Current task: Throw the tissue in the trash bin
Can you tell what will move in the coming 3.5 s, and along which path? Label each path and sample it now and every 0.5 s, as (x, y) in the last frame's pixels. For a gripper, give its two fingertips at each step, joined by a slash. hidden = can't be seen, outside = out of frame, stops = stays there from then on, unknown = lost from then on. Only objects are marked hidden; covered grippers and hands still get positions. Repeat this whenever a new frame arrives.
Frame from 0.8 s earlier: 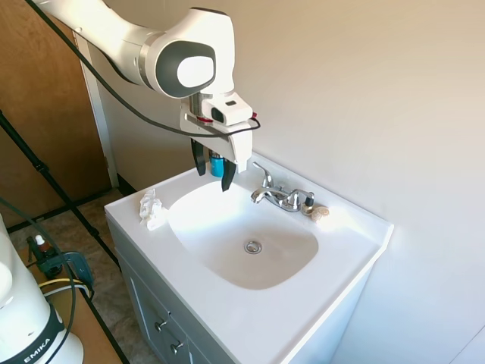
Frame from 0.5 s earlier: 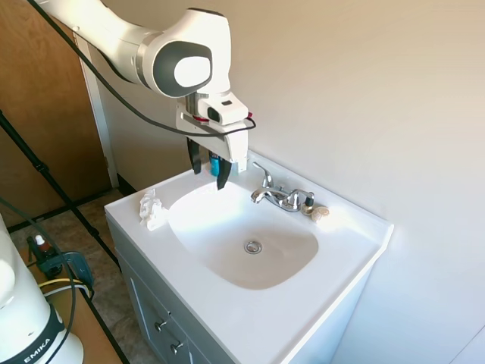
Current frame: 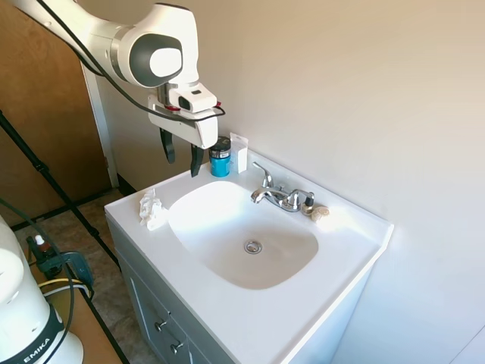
crumpled white tissue: (152, 209) (152, 209) (152, 210) (152, 210) (151, 208) (148, 185) (144, 151) (144, 150)
gripper: (192, 174)/(172, 162) (174, 196)/(155, 183) (162, 214)/(144, 201) (163, 218)/(146, 205) (159, 212)/(150, 205) (151, 184)/(148, 182) (148, 149)/(148, 149) (147, 150)/(146, 149)

